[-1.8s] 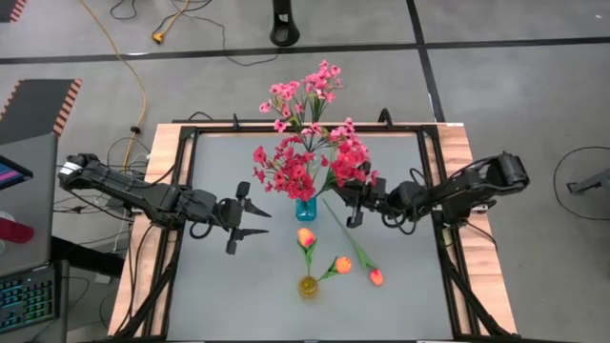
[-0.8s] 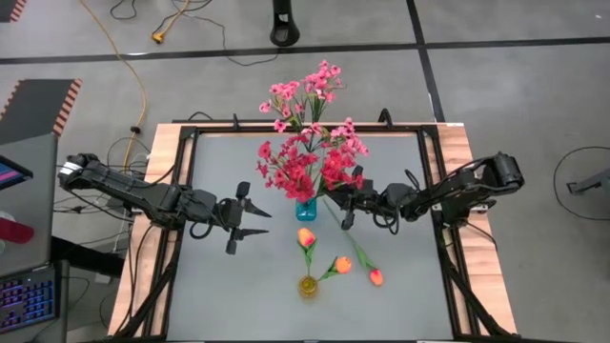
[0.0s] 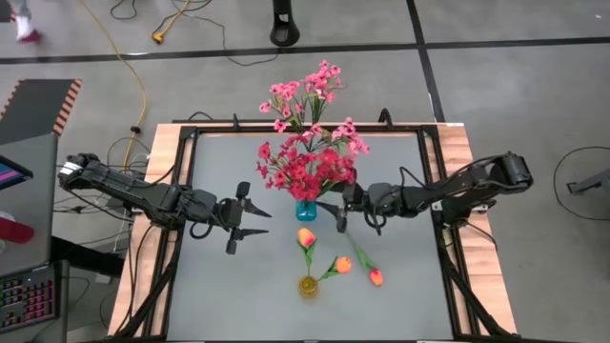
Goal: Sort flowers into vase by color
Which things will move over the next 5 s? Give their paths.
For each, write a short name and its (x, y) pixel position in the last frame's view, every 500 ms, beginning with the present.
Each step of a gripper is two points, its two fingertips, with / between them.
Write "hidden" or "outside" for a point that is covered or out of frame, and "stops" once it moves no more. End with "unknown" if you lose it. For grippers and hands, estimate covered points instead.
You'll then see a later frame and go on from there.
orange tulip with green stem: (358, 250) (358, 250) (358, 250) (358, 250) (358, 250) (358, 250) (361, 253) (367, 254) (374, 248) (376, 233) (364, 229)
robot's right gripper: (316, 202)/(320, 187) (326, 205)/(329, 189) (339, 221)/(341, 205) (355, 237)/(359, 224) (357, 252)/(363, 241) (355, 260)/(361, 249) (359, 257)/(361, 254) (364, 258)/(365, 256) (380, 248)/(380, 247) (377, 233)/(376, 232) (367, 225)/(365, 225)

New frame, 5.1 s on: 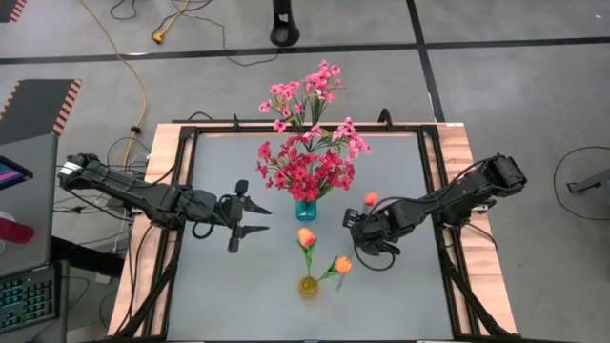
orange tulip with green stem: (360, 229) (350, 231) (347, 218) (331, 223) (327, 225) (319, 226) (314, 227) (312, 227) (312, 227) (306, 227) (299, 227)
robot's left gripper: (271, 215)/(270, 227) (271, 214)/(270, 227) (271, 213)/(270, 225) (282, 221)/(282, 233) (295, 227)/(296, 237) (303, 232)/(304, 241) (299, 235)/(301, 242) (299, 235)/(301, 241) (300, 237)/(300, 238) stops
robot's right gripper: (362, 226)/(361, 226) (350, 229)/(349, 229) (349, 218)/(349, 217) (333, 220)/(332, 219) (328, 222)/(328, 221) (323, 227)/(322, 226) (316, 224)/(316, 223) (314, 223)/(313, 222) (314, 225)/(313, 224) (313, 225)/(313, 224) (316, 224)/(313, 215)

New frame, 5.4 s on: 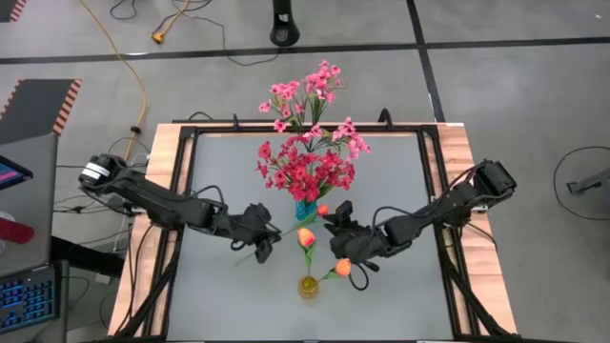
orange tulip with green stem: (294, 228) (276, 225) (259, 216) (274, 234) (295, 268) (304, 279) (319, 293) (323, 299) (321, 304) (318, 309) (315, 313)
robot's left gripper: (281, 238)/(281, 238) (259, 240)/(259, 240) (243, 231)/(243, 231) (257, 241)/(257, 241) (283, 282)/(283, 282) (297, 280)/(297, 280) (319, 289)/(319, 289) (315, 297)/(315, 297) (319, 289)/(319, 289) (316, 294)/(316, 294) (311, 307)/(311, 307)
robot's right gripper: (325, 224)/(324, 216) (352, 213)/(353, 203) (380, 200)/(383, 190) (380, 202)/(382, 193) (382, 198)/(384, 189) (383, 196)/(385, 187) (391, 192)/(393, 182) (394, 188)/(396, 178) (383, 195)/(385, 186) (381, 206)/(381, 196) (381, 194)/(382, 185)

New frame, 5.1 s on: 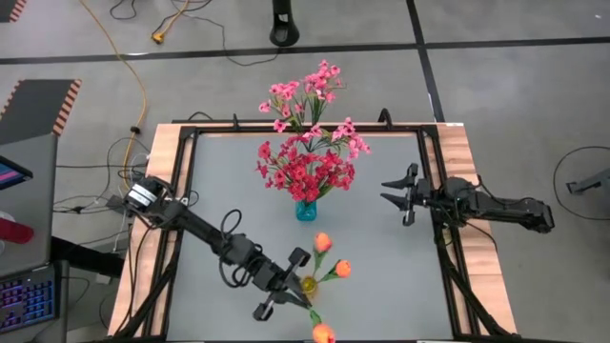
orange tulip with green stem: (315, 314) (326, 310) (330, 308) (333, 307) (337, 306) (339, 303) (336, 301) (330, 300) stops
robot's left gripper: (311, 308)/(311, 308) (320, 304)/(320, 304) (322, 302)/(322, 302) (323, 301)/(323, 301) (325, 301)/(325, 301) (326, 299)/(326, 299) (326, 298)/(326, 298) (323, 294)/(323, 295) (320, 288)/(320, 295) (310, 280)/(310, 288) (289, 238)/(289, 238)

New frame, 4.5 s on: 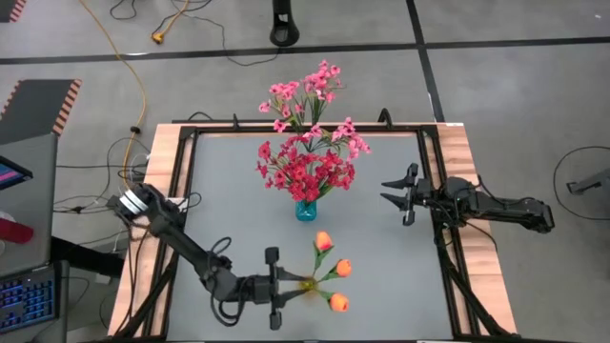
robot's left gripper: (310, 281)/(311, 289) (292, 243)/(292, 243) (242, 198)/(242, 198) (230, 195)/(230, 195) (235, 194)/(235, 194) (240, 197)/(240, 197) stops

